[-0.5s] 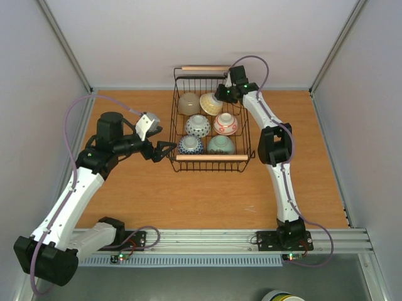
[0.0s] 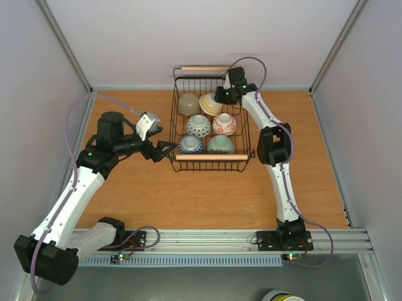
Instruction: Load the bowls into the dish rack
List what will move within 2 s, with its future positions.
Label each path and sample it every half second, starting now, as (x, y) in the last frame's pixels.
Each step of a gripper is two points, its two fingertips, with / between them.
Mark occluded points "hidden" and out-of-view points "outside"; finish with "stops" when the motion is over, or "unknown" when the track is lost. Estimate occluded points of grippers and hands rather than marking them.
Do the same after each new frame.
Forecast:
robot's left gripper: (163, 127)/(176, 144) (163, 127)/(176, 144) (163, 127)/(176, 144) (156, 123)/(173, 139) (128, 112)/(152, 123)
robot's right gripper: (214, 94)/(215, 94) (209, 97)/(217, 96) (204, 100)/(216, 97) (218, 98)/(232, 96) (254, 111)/(272, 114)

